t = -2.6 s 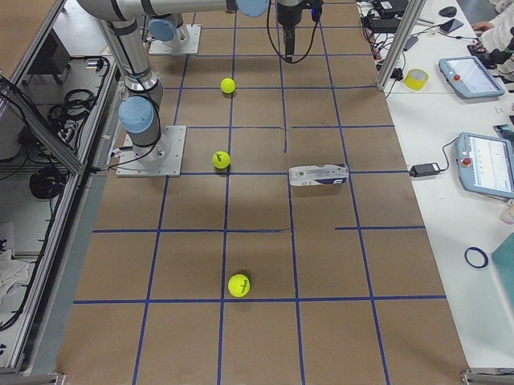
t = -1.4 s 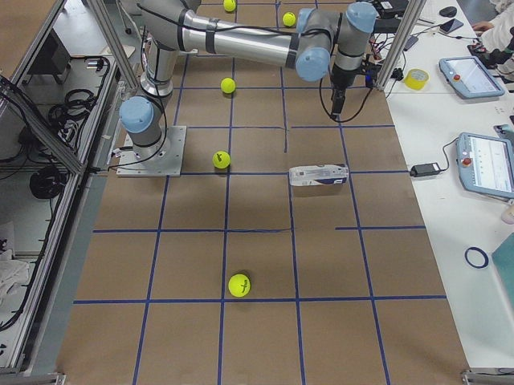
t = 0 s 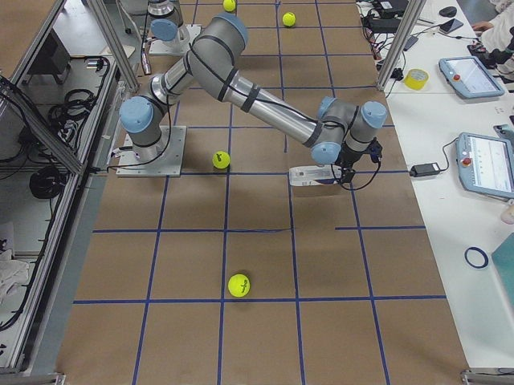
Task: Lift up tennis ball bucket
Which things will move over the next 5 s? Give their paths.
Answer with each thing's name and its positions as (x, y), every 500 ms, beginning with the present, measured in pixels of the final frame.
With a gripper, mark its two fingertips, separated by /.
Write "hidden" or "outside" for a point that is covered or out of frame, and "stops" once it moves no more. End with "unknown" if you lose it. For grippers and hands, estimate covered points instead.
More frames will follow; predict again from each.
white tennis ball can: (319, 175) (319, 175) (319, 175) (319, 175) (319, 174) (317, 169) (315, 164) (307, 141) (294, 109) (282, 87) (272, 76)
left gripper (near arm): (343, 184)/(341, 168) (346, 184)/(345, 168) (347, 184)/(346, 169) (346, 183)/(345, 169) (345, 182)/(343, 168) (343, 177)/(342, 163) (341, 171)/(340, 157) (334, 145)/(330, 131) (320, 109)/(314, 97) (305, 82)/(296, 72) (290, 66)/(277, 59)

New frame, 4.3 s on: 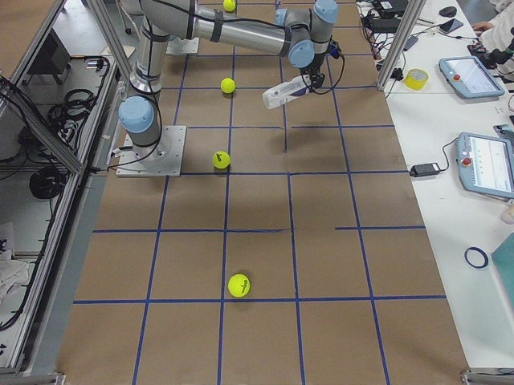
white tennis ball can: (287, 92) (277, 81) (273, 77) (282, 81) (282, 78) (281, 75) stops
left gripper (near arm): (312, 90)/(305, 78) (297, 74)/(286, 65) (288, 64)/(274, 59) (291, 68)/(275, 66) (290, 65)/(275, 64) (289, 61)/(274, 61) (293, 59)/(275, 59) (300, 59)/(279, 58) (303, 58)/(280, 55) (300, 56)/(280, 50) (297, 56)/(282, 50)

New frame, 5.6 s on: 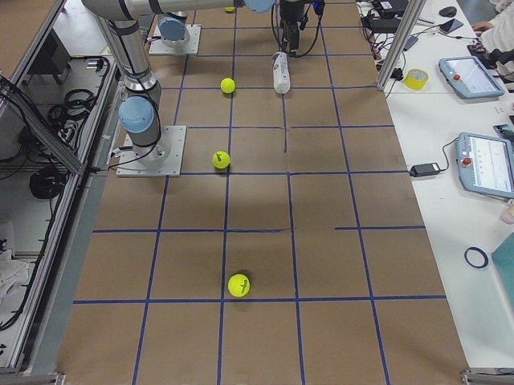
white tennis ball can: (281, 73) (281, 73) (282, 74) (284, 70) (289, 63) (296, 57) (304, 52) (311, 47) stops
left gripper (near arm): (292, 55)/(285, 50) (288, 60)/(284, 54) (285, 63)/(284, 57) (285, 63)/(285, 58) (287, 62)/(287, 57) stops
right gripper (far arm): (283, 29)/(302, 30) (281, 35)/(301, 36) (279, 47)/(294, 48) (280, 49)/(293, 50) (283, 41)/(297, 42) (290, 38)/(304, 38) (298, 36)/(312, 34) (306, 34)/(319, 30) (306, 36)/(321, 31) (305, 40)/(322, 32) (305, 34)/(322, 29)

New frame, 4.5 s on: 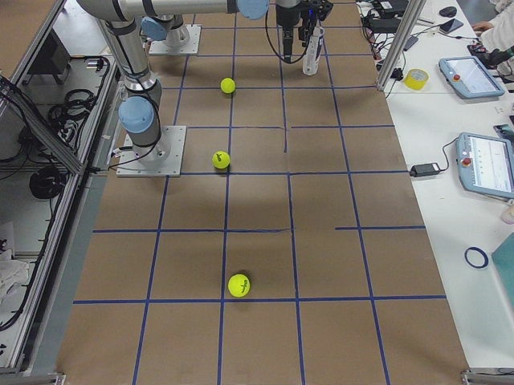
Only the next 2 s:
right gripper (far arm): (305, 40)/(322, 32) (305, 33)/(321, 28) (304, 26)/(321, 25) (304, 21)/(320, 22) outside

